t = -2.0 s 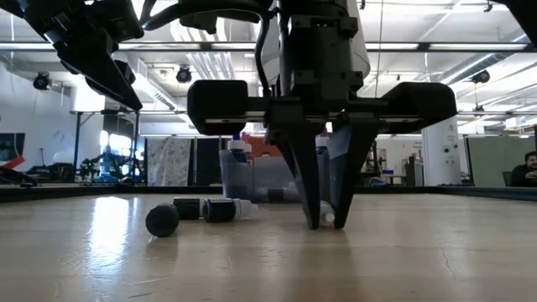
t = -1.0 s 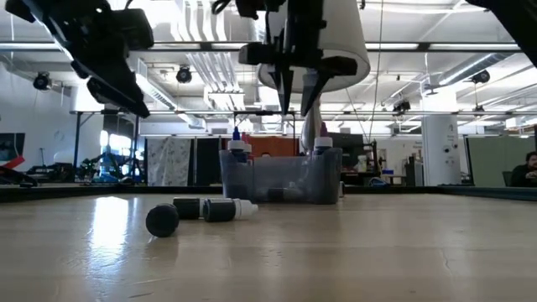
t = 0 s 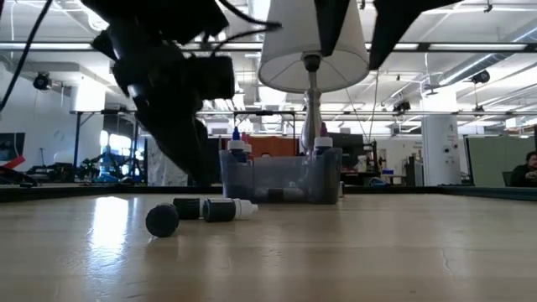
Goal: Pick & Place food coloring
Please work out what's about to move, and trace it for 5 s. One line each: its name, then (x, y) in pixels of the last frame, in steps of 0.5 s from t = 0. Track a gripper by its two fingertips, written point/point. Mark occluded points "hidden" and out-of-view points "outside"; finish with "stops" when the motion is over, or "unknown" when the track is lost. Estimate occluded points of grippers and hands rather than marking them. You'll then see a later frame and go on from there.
dark food coloring bottle: (196, 209) (208, 212) (206, 212) (206, 212) (206, 212) (206, 212) (206, 212) (207, 212) (201, 212) (201, 212) (181, 211)
green food coloring bottle: (229, 210) (240, 211) (235, 211) stops
robot's left gripper: (209, 182)/(206, 174) (213, 205)/(211, 199) (240, 177)/(237, 167) (220, 196)/(229, 186) (226, 197)/(242, 186) (212, 182)/(234, 173) (208, 175)/(234, 164) (202, 207)/(226, 201) (198, 212)/(225, 203) (204, 210)/(226, 203) (199, 213)/(215, 208)
robot's right gripper: (327, 60)/(366, 71) (357, 85)/(397, 89) (393, 96)/(431, 95) (420, 122)/(463, 114) (466, 126)/(494, 113) (504, 149)/(516, 130) outside outside outside outside outside

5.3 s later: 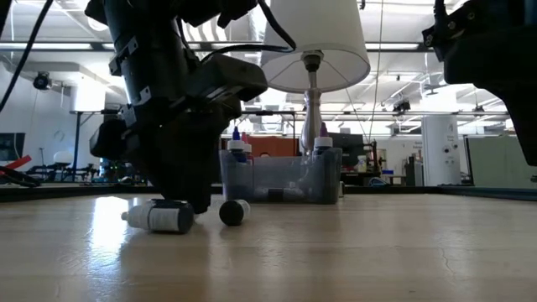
dark food coloring bottle: (169, 211) (197, 173) (274, 79) (287, 104) hidden hidden hidden hidden hidden hidden hidden
purple food coloring bottle: (160, 218) (157, 218) (157, 218) (157, 218) (157, 218) (157, 218) (159, 218) (169, 216) (179, 215) (209, 213) (209, 213)
green food coloring bottle: (235, 212) (235, 212) (235, 212) (235, 212) (235, 212) (235, 212) (235, 212) (235, 212) (235, 212) (250, 210) (250, 211)
robot's left gripper: (194, 218)/(203, 215) (195, 213)/(199, 212) (288, 74)/(291, 72) (294, 114)/(296, 114) (283, 102)/(289, 91) (167, 127)/(145, 110) (151, 179)/(135, 173) (158, 222)/(147, 226) (157, 226)/(156, 227) (175, 218)/(172, 220) (189, 207)/(183, 211)
robot's right gripper: outside (499, 139)/(534, 132) (435, 55)/(457, 60) (452, 72)/(476, 74) (439, 78)/(464, 81) (415, 81)/(433, 86) (427, 82)/(445, 87) (426, 82)/(444, 87) (429, 90)/(446, 94) (432, 95)/(449, 99) (434, 99)/(451, 102)

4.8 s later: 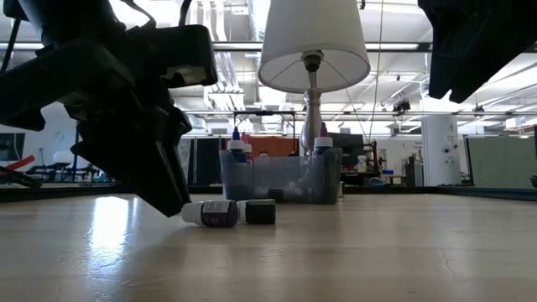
purple food coloring bottle: (208, 213) (211, 214) (210, 214) (243, 135) (274, 130) hidden hidden hidden hidden hidden hidden
robot's left gripper: (186, 209)/(181, 212) (207, 212)/(200, 217) (198, 226)/(193, 229) (224, 144)/(223, 145) (272, 131)/(273, 132) (267, 129)/(269, 131) (238, 115)/(209, 105) (250, 176)/(233, 173) (254, 211)/(239, 215) (241, 222)/(232, 225) (247, 172)/(246, 172)
robot's right gripper: (435, 99)/(451, 101) (440, 101)/(455, 103) (447, 103)/(461, 105) (405, 40)/(415, 46) (389, 10)/(393, 14) (387, 22)/(392, 26) (400, 36)/(404, 39) (410, 43)/(415, 46) (416, 53)/(421, 57) (420, 60)/(425, 63) (412, 49)/(416, 53)

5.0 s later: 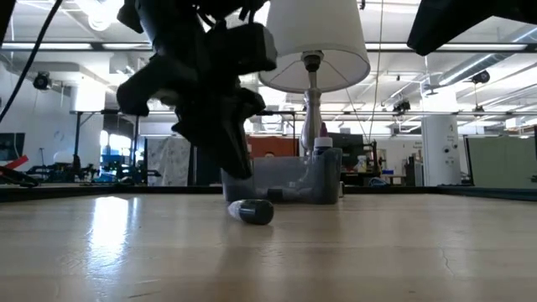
green food coloring bottle: (251, 211) (251, 211) (251, 211) (252, 201) (258, 147) (271, 156) hidden hidden hidden hidden hidden
robot's left gripper: (247, 172)/(246, 172) (248, 190)/(233, 194) (253, 205)/(236, 209) (248, 218)/(236, 222) (253, 152)/(251, 152) (274, 132)/(276, 133) (281, 89)/(285, 87) outside outside outside outside
robot's right gripper: (412, 49)/(416, 53) (417, 51)/(422, 54) (417, 52)/(422, 55) (417, 52)/(422, 55) (404, 40)/(409, 44) (399, 22)/(403, 25) (405, 30)/(410, 33) outside outside outside outside

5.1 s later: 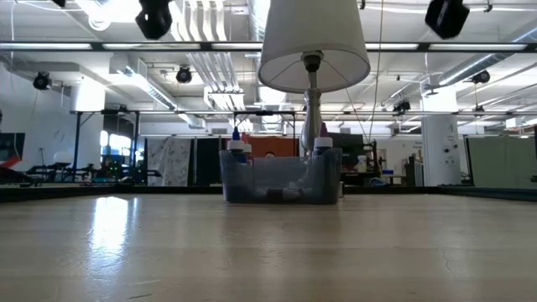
robot's left gripper: outside (191, 22)/(184, 3) (182, 48)/(176, 30) (173, 89)/(168, 72) (153, 131)/(151, 114) (125, 89)/(112, 66) (104, 51)/(81, 24) (102, 50)/(78, 22) (110, 49)/(85, 28) (123, 66)/(104, 55) (123, 67)/(104, 53)
robot's right gripper: outside (393, 32)/(393, 37) (405, 62)/(404, 66) (412, 82)/(411, 86) (410, 87)/(410, 92) (412, 80)/(411, 84) stops

